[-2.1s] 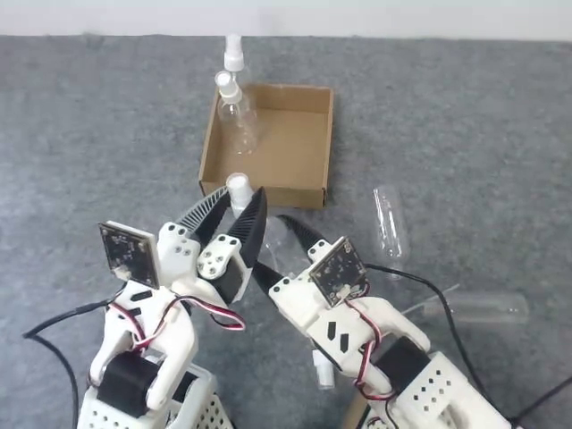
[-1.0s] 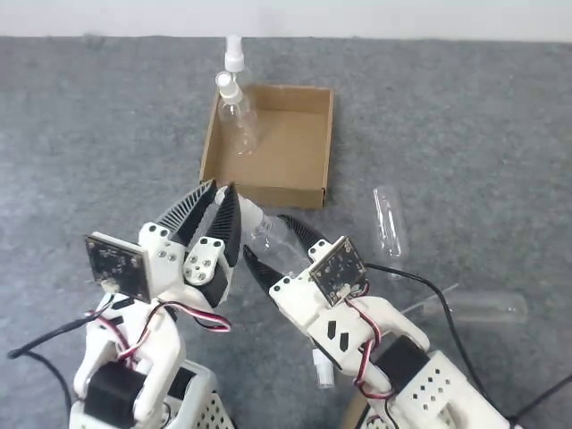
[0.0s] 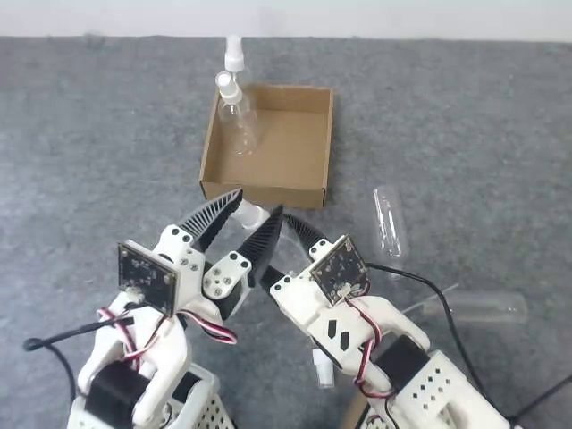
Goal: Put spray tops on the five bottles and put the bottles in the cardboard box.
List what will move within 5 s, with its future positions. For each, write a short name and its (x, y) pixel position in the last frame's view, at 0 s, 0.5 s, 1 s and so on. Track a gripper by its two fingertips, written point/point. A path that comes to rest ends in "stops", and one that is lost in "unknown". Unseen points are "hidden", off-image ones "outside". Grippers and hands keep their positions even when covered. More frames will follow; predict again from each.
clear bottle with white spray top: (273, 239) (272, 238) (271, 238) (271, 238) (272, 238) (269, 237) (275, 232) (296, 212) (302, 182) (306, 159) (303, 163)
left gripper: (241, 189)/(282, 206) (218, 181)/(259, 190) (194, 173)/(235, 174) (182, 167)/(223, 164) (207, 170)/(251, 174) (185, 168)/(231, 170) (171, 177)/(218, 179) (178, 190)/(223, 190) (195, 197)/(245, 202) (210, 202)/(264, 213) (217, 202)/(271, 218)
right gripper: (245, 245)/(280, 214) (245, 245)/(279, 214) (244, 245)/(279, 214) (244, 245)/(279, 215) (244, 246)/(279, 215) (242, 245)/(276, 214) (249, 237)/(284, 210) (269, 212)/(311, 194) (274, 185)/(318, 172) (278, 163)/(324, 155) (275, 164)/(321, 157)

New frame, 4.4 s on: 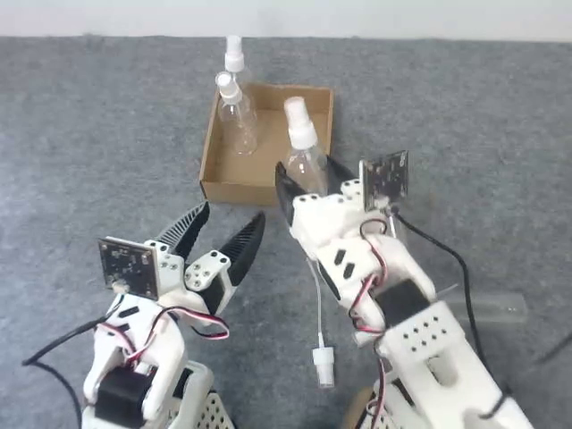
clear bottle with white spray top: (307, 158) (304, 162) (301, 166) (298, 170) (304, 176) (310, 182) (316, 189) (313, 177) (279, 156) (260, 135) (242, 133)
left gripper: (208, 202)/(263, 212) (215, 202)/(270, 217) (223, 203)/(277, 222) (230, 203)/(284, 227) (193, 206)/(249, 217) (157, 208)/(213, 207) (121, 211)/(178, 198) (91, 226)/(145, 200) stops
right gripper: (279, 163)/(324, 155) (276, 164)/(322, 157) (272, 165)/(319, 159) (269, 166)/(316, 161) (277, 171)/(322, 164) (284, 175)/(328, 167) (292, 180)/(333, 171) (287, 170)/(329, 161) (256, 151)/(297, 144) (238, 131)/(277, 125) (222, 140)/(259, 133)

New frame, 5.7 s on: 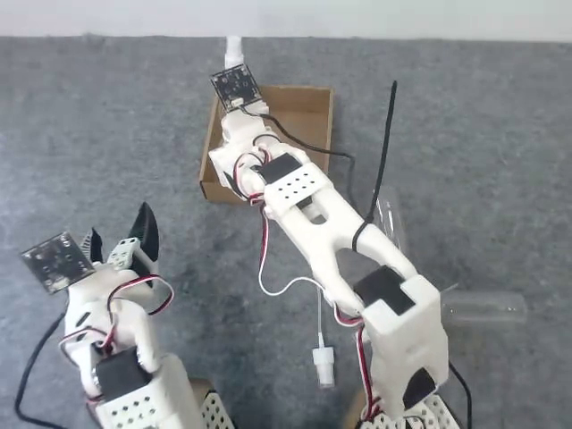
right gripper: (218, 156)/(254, 146) (214, 154)/(250, 143) (214, 154)/(249, 143) (214, 158)/(252, 146) (214, 163)/(256, 149) (215, 168)/(259, 152) (219, 170)/(262, 154) (222, 172)/(266, 156) (244, 180)/(288, 162) (272, 190)/(315, 170) (346, 218)/(390, 197)

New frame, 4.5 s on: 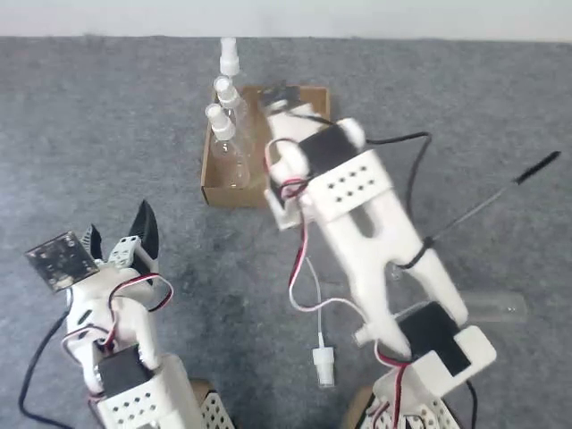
right gripper: (272, 190)/(315, 170) (346, 218)/(390, 197) (412, 248)/(456, 227) (429, 289)/(475, 267) (437, 315)/(481, 288) (443, 324)/(483, 292) (444, 325)/(485, 292) (441, 315)/(485, 283) (431, 310)/(477, 281) (421, 307)/(468, 281) (419, 313)/(466, 285)

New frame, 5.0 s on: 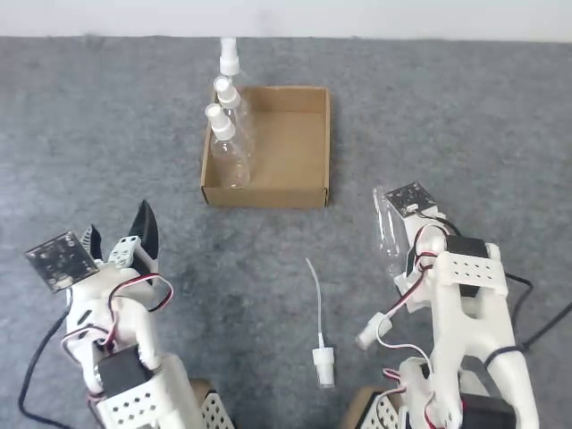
clear uncapped bottle: hidden hidden hidden hidden hidden hidden hidden (361, 249) (338, 231) (386, 215) (447, 208)
left gripper: (92, 223)/(145, 199) (92, 223)/(145, 199) (92, 223)/(145, 199) (92, 223)/(145, 199) (92, 223)/(145, 199) (92, 223)/(145, 199) (92, 223)/(145, 199) (92, 223)/(145, 199) (97, 223)/(150, 200) (135, 229)/(190, 213) (200, 248)/(257, 248)
right gripper: (419, 313)/(466, 285) (419, 318)/(460, 290) (419, 322)/(455, 295) (419, 326)/(450, 298) (416, 315)/(449, 290) (395, 293)/(433, 269) (361, 272)/(401, 248) (328, 245)/(367, 222) (306, 221)/(347, 201) (358, 195)/(403, 193) (424, 180)/(469, 196)

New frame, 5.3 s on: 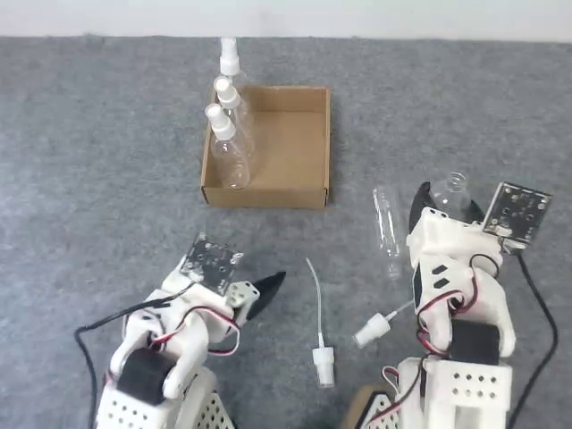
white spray top with tube: (321, 338) (321, 338) (316, 337) (294, 331) (272, 325) (245, 301) (211, 282) (179, 289) (157, 315) stops
left gripper: (231, 264)/(286, 272) (275, 293)/(322, 310) (293, 308)/(328, 330) (288, 302)/(309, 316) (283, 296)/(290, 301) (244, 271)/(251, 273) (195, 257)/(201, 258) (142, 260)/(147, 257) (97, 288)/(102, 284) (74, 276)/(125, 262) (106, 272)/(148, 290)

